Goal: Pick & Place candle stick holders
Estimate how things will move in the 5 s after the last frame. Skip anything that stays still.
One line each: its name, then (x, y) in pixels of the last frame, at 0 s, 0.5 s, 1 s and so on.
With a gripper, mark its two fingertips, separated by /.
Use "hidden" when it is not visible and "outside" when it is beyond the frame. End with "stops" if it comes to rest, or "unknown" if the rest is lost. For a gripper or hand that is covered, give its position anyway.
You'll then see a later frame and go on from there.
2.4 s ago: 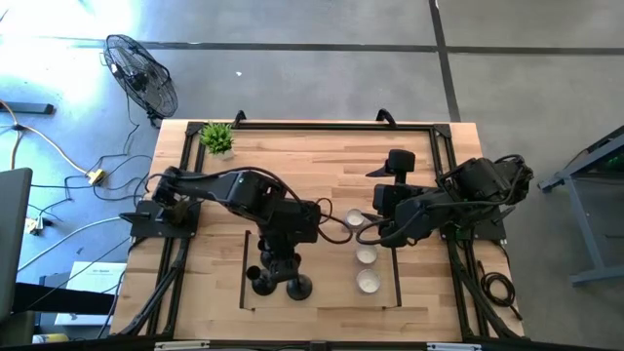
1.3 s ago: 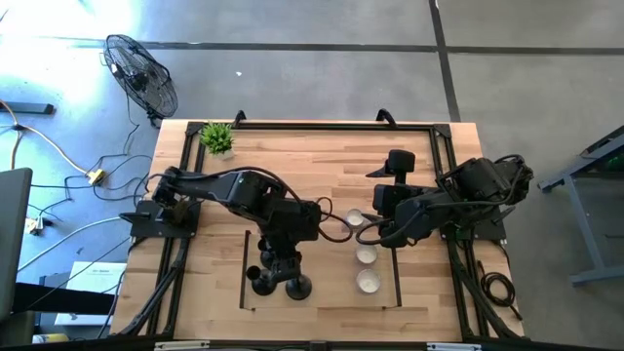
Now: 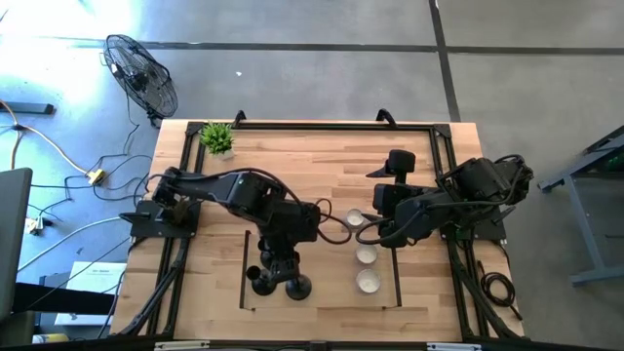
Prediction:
black candlestick holder: (297, 285) (297, 285) (297, 285) (297, 284) (297, 276) (297, 265) (296, 267) stops
robot's left gripper: (293, 261)/(295, 273) (293, 261)/(295, 273) (294, 260)/(295, 272) (294, 259)/(294, 268) (296, 254)/(296, 263) (295, 241)/(296, 251) (292, 248)/(294, 258) (293, 244)/(295, 260) (299, 242)/(301, 258) (304, 241)/(306, 256) (324, 240)/(324, 257)

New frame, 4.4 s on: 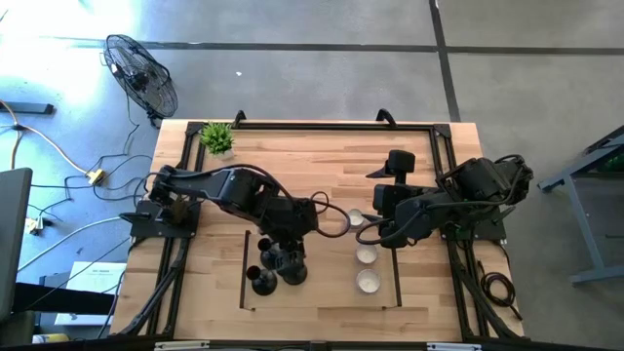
robot's left gripper: (302, 241)/(305, 256) (318, 242)/(318, 258) (336, 212)/(337, 229) (311, 150)/(315, 165) (298, 97)/(302, 111) (272, 49)/(278, 62) (280, 50)/(284, 61) (296, 78)/(296, 87) (300, 118)/(301, 126) (302, 135)/(306, 145) (304, 140)/(311, 147)
robot's right gripper: (363, 214)/(367, 178) (363, 213)/(367, 177) (365, 219)/(367, 182) (362, 201)/(368, 165) (348, 151)/(361, 118) (357, 110)/(372, 81) (348, 96)/(366, 70) (344, 117)/(358, 92) (364, 155)/(380, 135) (359, 178)/(375, 158) (359, 194)/(370, 173)

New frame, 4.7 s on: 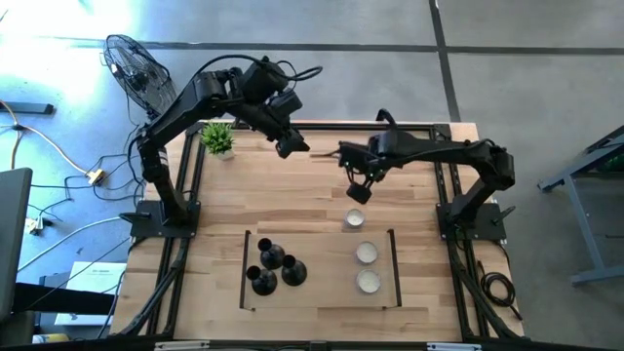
robot's left gripper: (303, 140)/(308, 148) (304, 138)/(311, 145) (304, 137)/(310, 146) (304, 140)/(311, 147) (304, 140)/(311, 147) (304, 140)/(311, 147) (304, 140)/(311, 147) (302, 130)/(310, 138) (292, 104)/(300, 117) (280, 82)/(288, 97) (276, 92)/(284, 105)
robot's right gripper: (359, 187)/(372, 167) (355, 204)/(363, 183) (356, 212)/(365, 192) (357, 225)/(364, 204) (355, 229)/(361, 207) (354, 225)/(360, 205) (352, 222)/(360, 203) (344, 208)/(359, 194) (351, 185)/(372, 182) (354, 188)/(376, 193) (355, 186)/(377, 194)

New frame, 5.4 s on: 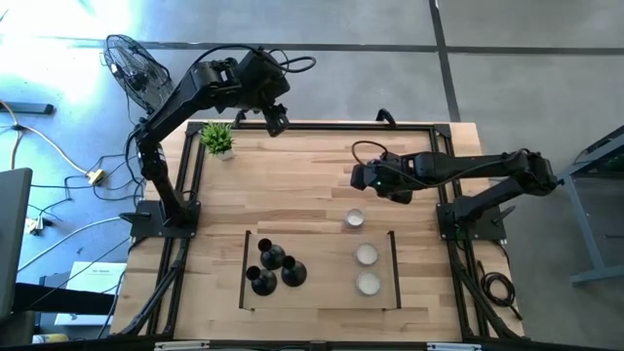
robot's right gripper: (354, 184)/(376, 192) (352, 184)/(374, 191) (353, 184)/(376, 188) (362, 182)/(389, 183) (349, 182)/(376, 184) (348, 181)/(376, 185) (343, 184)/(372, 185) (341, 184)/(369, 186) (338, 183)/(365, 186) (347, 182)/(375, 183) (343, 186)/(371, 190)

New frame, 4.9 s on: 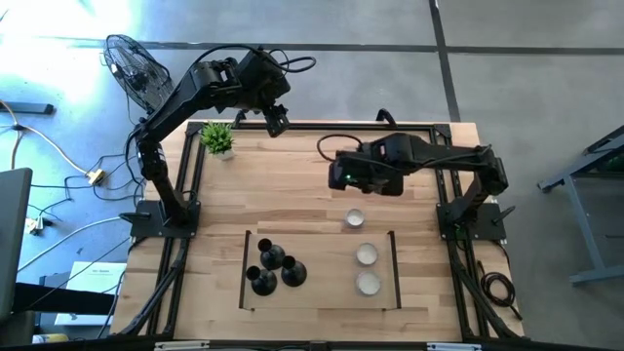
robot's right gripper: (340, 184)/(368, 188) (347, 183)/(375, 182) (346, 179)/(373, 177) (341, 189)/(368, 187) (343, 203)/(369, 200) (346, 208)/(372, 205) (342, 212)/(367, 213) (347, 213)/(372, 213) (347, 214)/(372, 215) stops

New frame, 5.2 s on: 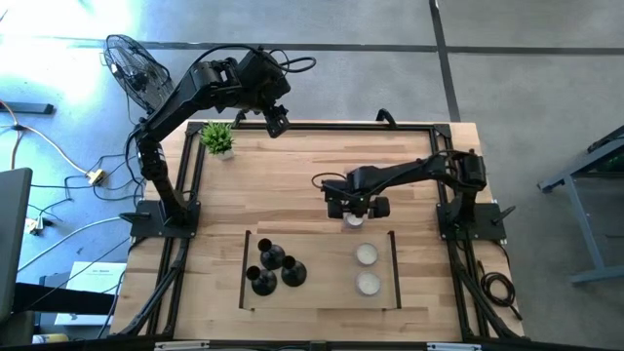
white candle in glass cup: (353, 219) (353, 219) (351, 219) (346, 220) (341, 220) (336, 220) (333, 221) (334, 221) (334, 221) (335, 222) (339, 218)
robot's right gripper: (344, 218)/(368, 217) (345, 218)/(369, 217) (342, 218)/(366, 217) (330, 216)/(353, 217) (320, 214)/(342, 215) (316, 213)/(338, 212) (319, 214)/(342, 212) (321, 220)/(344, 217) (325, 223)/(343, 221) (328, 225)/(344, 222) (331, 226)/(346, 222)

